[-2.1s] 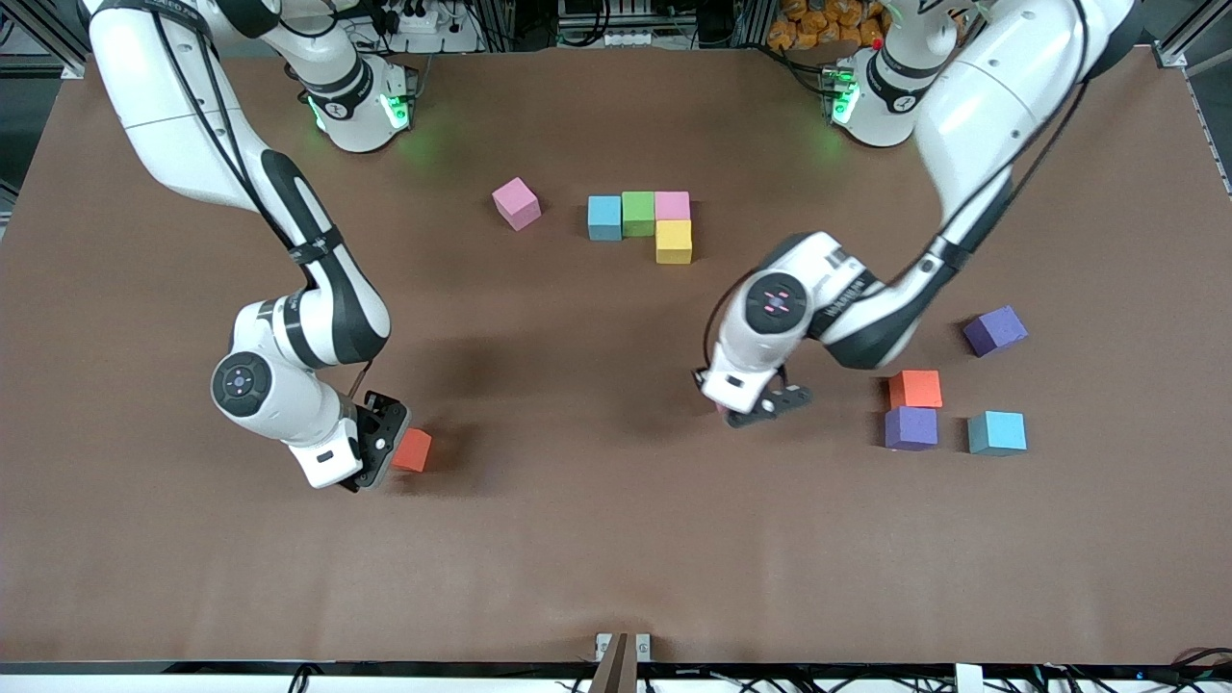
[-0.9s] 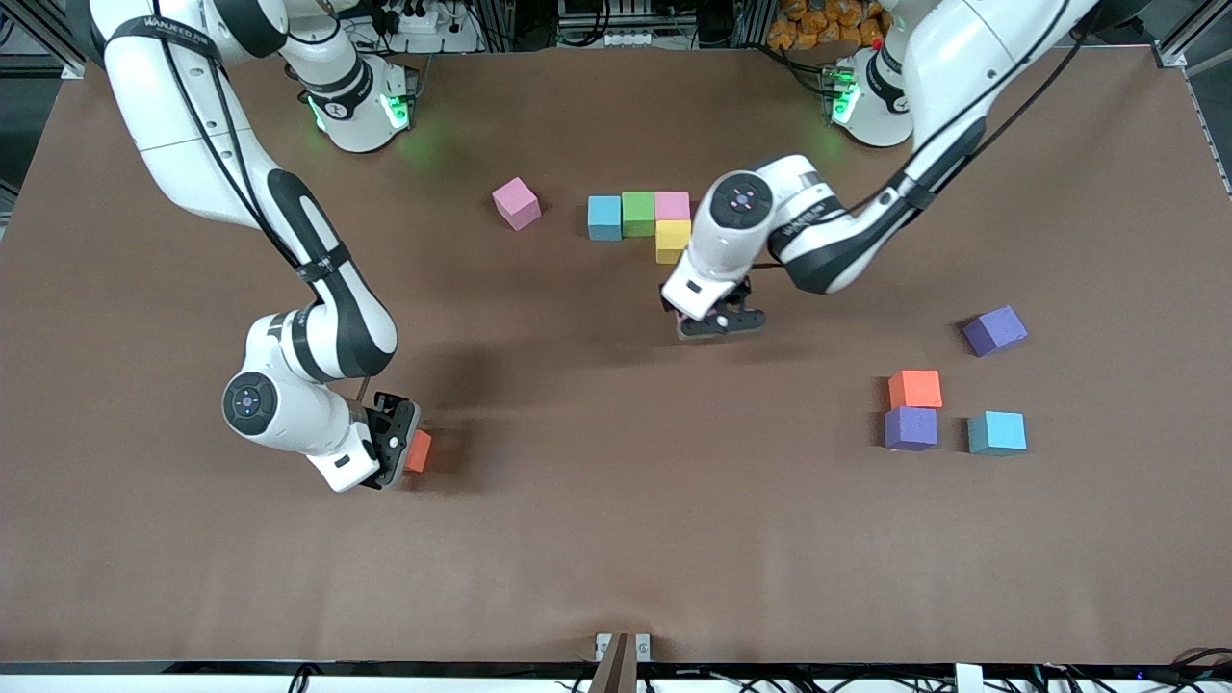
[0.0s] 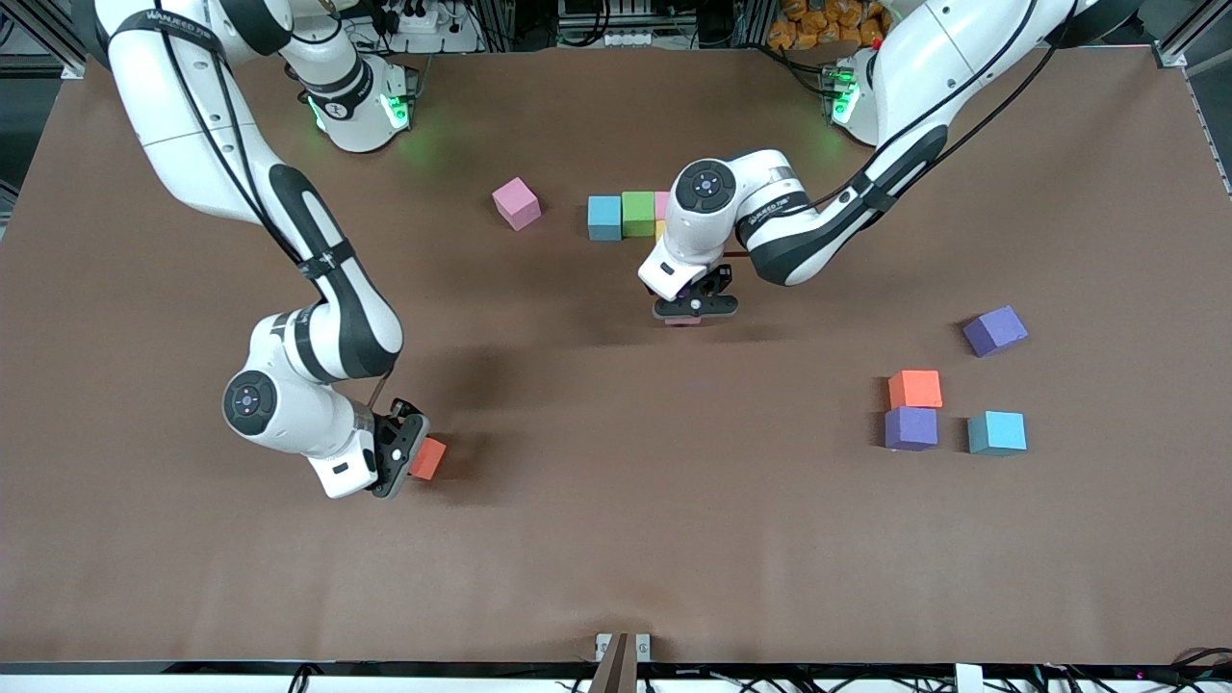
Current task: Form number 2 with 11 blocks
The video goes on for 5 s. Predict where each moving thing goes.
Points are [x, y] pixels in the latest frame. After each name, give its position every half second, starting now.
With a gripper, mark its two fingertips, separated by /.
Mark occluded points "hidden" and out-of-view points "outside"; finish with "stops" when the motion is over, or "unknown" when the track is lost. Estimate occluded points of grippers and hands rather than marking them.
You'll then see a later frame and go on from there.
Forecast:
pink block: [681, 304] [675, 296] [672, 287] [675, 284] stops
orange block: [424, 456] [467, 444] [500, 428] [516, 409] [518, 404] [516, 399] [521, 388] [528, 378] stops
robot's left gripper: [668, 298]/[697, 296] [661, 290]/[690, 288] [657, 280]/[685, 278] [661, 279]/[689, 277] [662, 277]/[690, 275] [662, 277]/[690, 275] [662, 277]/[690, 274] [660, 276]/[689, 273] [658, 273]/[686, 271] [653, 272]/[691, 269] [650, 275]/[697, 270]
robot's right gripper: [407, 470]/[422, 438] [450, 454]/[470, 425] [482, 436]/[506, 410] [510, 416]/[537, 394] [509, 413]/[538, 393] [498, 408]/[525, 386] [501, 409]/[518, 378] [510, 405]/[519, 371] stops

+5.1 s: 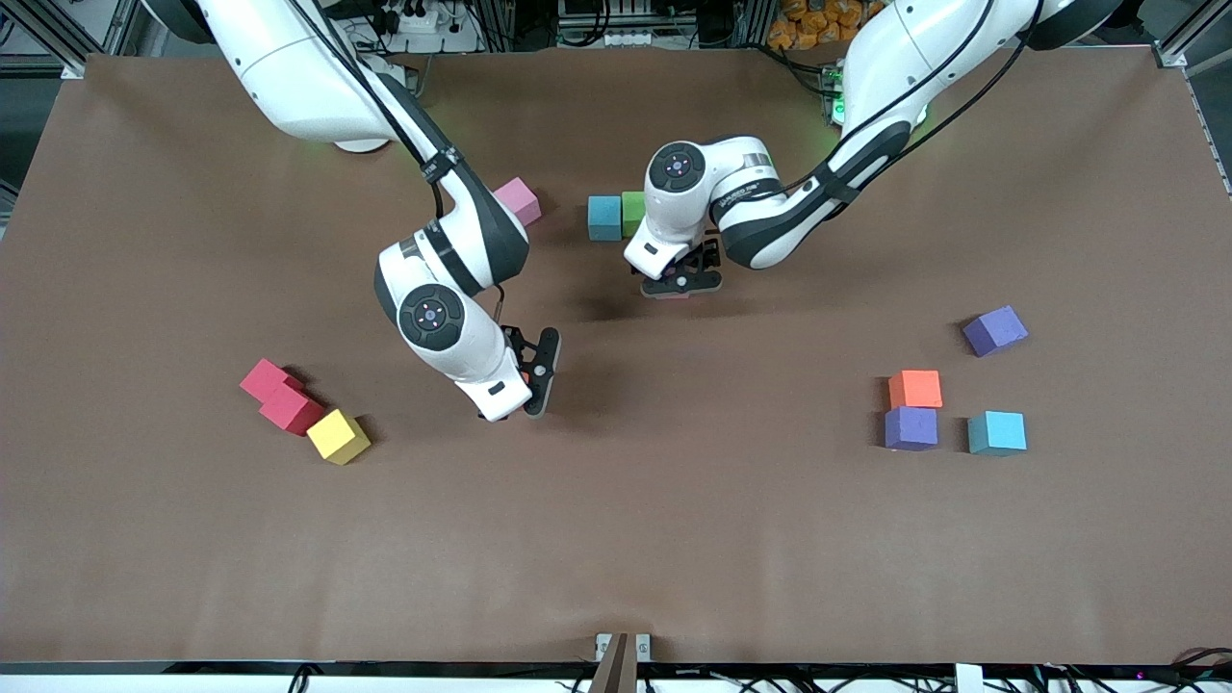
orange block: [533, 372] [546, 363] [582, 345] [607, 312] [621, 296] [633, 283] [638, 277] stops
robot's left gripper: [651, 277]/[698, 272] [669, 323]/[720, 310] [731, 380]/[781, 362] [808, 411]/[862, 400] [869, 423]/[925, 419] [889, 423]/[944, 425] [899, 425]/[954, 432] [893, 425]/[947, 432] [896, 422]/[949, 430] [892, 421]/[941, 429] [905, 430]/[938, 435]
robot's right gripper: [511, 403]/[520, 369] [525, 394]/[532, 361] [565, 354]/[569, 322] [602, 323]/[606, 293] [623, 299]/[627, 271] [630, 296]/[634, 268] [634, 290]/[638, 262] [637, 287]/[640, 259] [638, 287]/[641, 259] [638, 295]/[643, 252] [638, 291]/[643, 247]

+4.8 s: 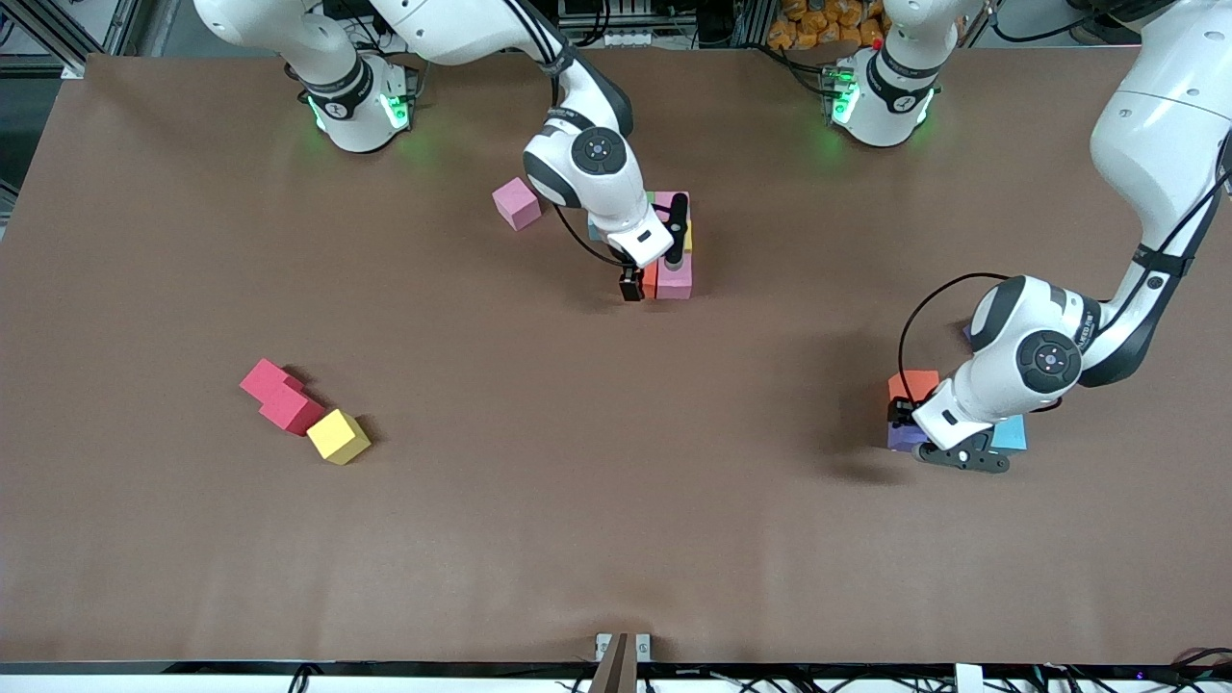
purple block: [912, 429] [918, 437] [903, 440] [840, 424] [769, 391] [689, 341] [637, 302] [619, 282] [614, 275] stops
robot's left gripper: [898, 424]/[933, 430] [907, 432]/[938, 437] [892, 429]/[925, 439] [826, 405]/[860, 420] [748, 376]/[782, 383] [660, 329]/[693, 324] [616, 294]/[642, 276] [606, 282]/[621, 255] [602, 280]/[612, 251] [600, 282]/[608, 252] [595, 286]/[596, 254]
robot's right gripper: [639, 295]/[644, 252] [626, 288]/[634, 243] [535, 322]/[559, 274] [416, 373]/[457, 331] [321, 402]/[370, 369] [313, 426]/[362, 398] [307, 439]/[355, 412] [307, 449]/[354, 420] [308, 452]/[354, 425] [315, 451]/[354, 428] [322, 450]/[351, 433]

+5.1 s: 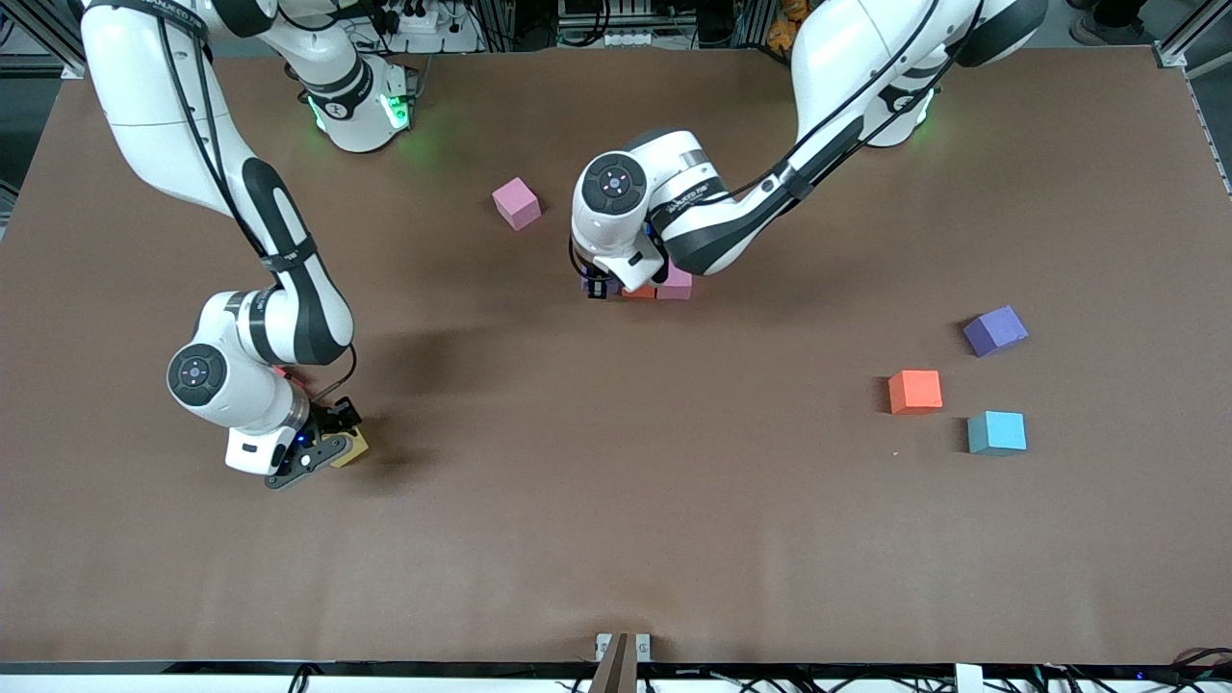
yellow block: [339, 443] [347, 444] [375, 440] [421, 426] [457, 413] [464, 410] [464, 410] [464, 410] [464, 410] [467, 409] [473, 407]
robot's right gripper: [323, 449]/[351, 433] [326, 454]/[354, 437] [354, 452]/[382, 437] [404, 431]/[433, 420] [445, 415]/[475, 407] stops

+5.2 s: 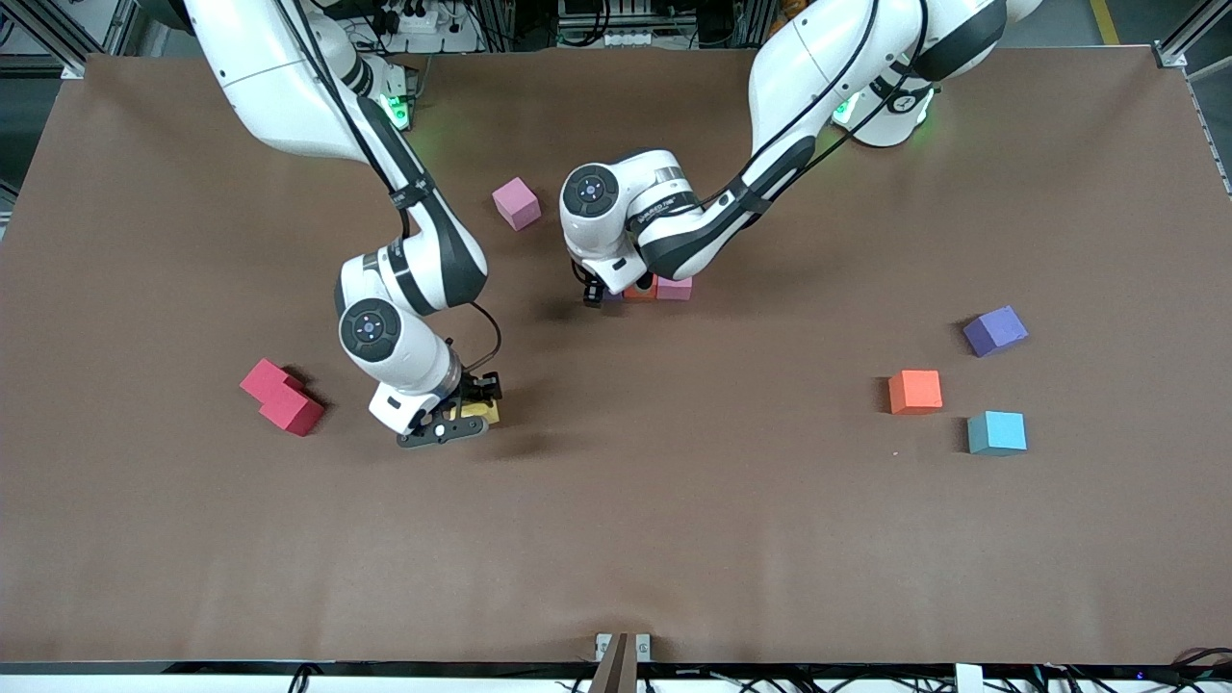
yellow block: [475, 406] [492, 396] [496, 391] [500, 387] [539, 365] [579, 335] [598, 317] [603, 310] stops
robot's left gripper: [596, 297]/[600, 261] [592, 295]/[597, 259] [597, 300]/[604, 262] [642, 332]/[653, 291] [768, 390]/[792, 351] [865, 388]/[905, 361] [919, 372]/[965, 363] [914, 381]/[959, 376] [911, 395]/[955, 392] [923, 406]/[968, 400] [918, 396]/[964, 388]
robot's right gripper: [458, 409]/[488, 403] [478, 397]/[508, 394] [476, 392]/[507, 390] [482, 389]/[512, 387] [522, 365]/[553, 365] [566, 328]/[596, 331] [584, 312]/[613, 315] stops

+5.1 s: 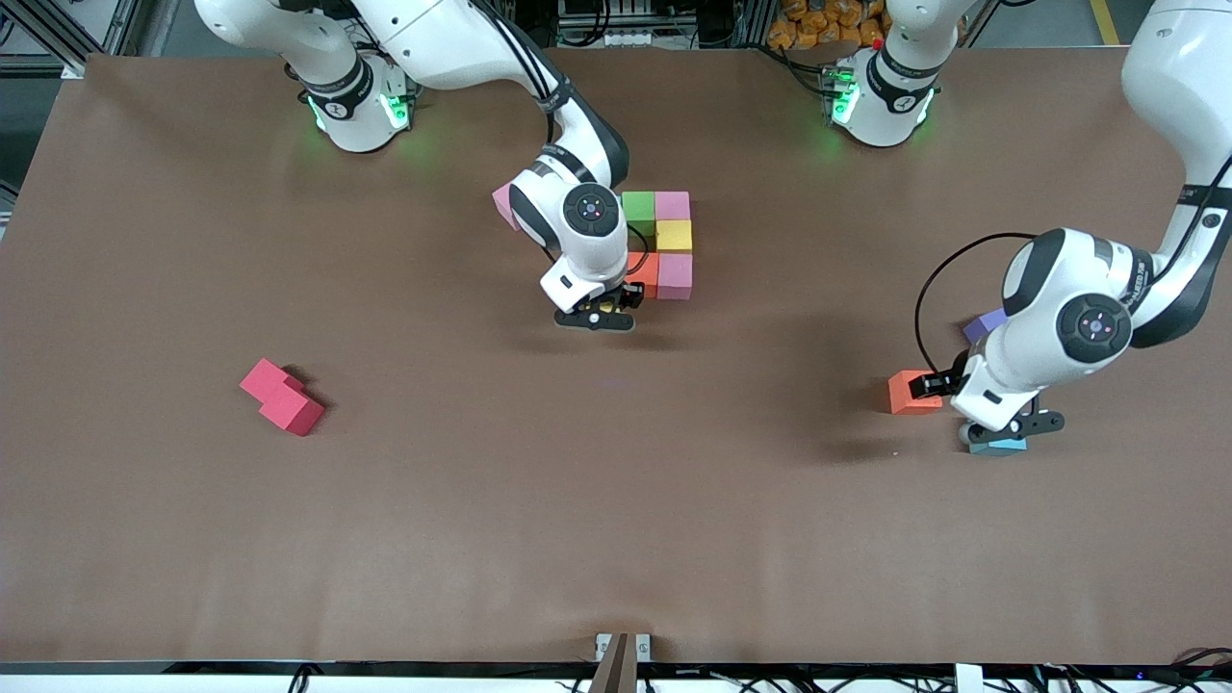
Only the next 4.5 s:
orange block: [914, 391] [914, 391] [914, 391] [914, 391] [912, 391] [908, 392] [906, 395] [866, 399] [795, 398] [736, 387]
robot's left gripper: [920, 394]/[966, 386] [910, 388]/[952, 379] [906, 386]/[948, 377] [904, 389]/[947, 382] [899, 395]/[940, 387] [894, 398]/[932, 389] [899, 399]/[928, 392] [865, 401]/[894, 398] [778, 391]/[809, 394] [718, 377]/[749, 381]
robot's right gripper: [589, 307]/[618, 309] [575, 302]/[618, 307] [575, 303]/[622, 311] [580, 304]/[628, 312] [524, 339]/[577, 341] [429, 373]/[484, 364] [342, 409]/[394, 385] [280, 422]/[322, 383] [262, 426]/[296, 383] [273, 429]/[305, 387]

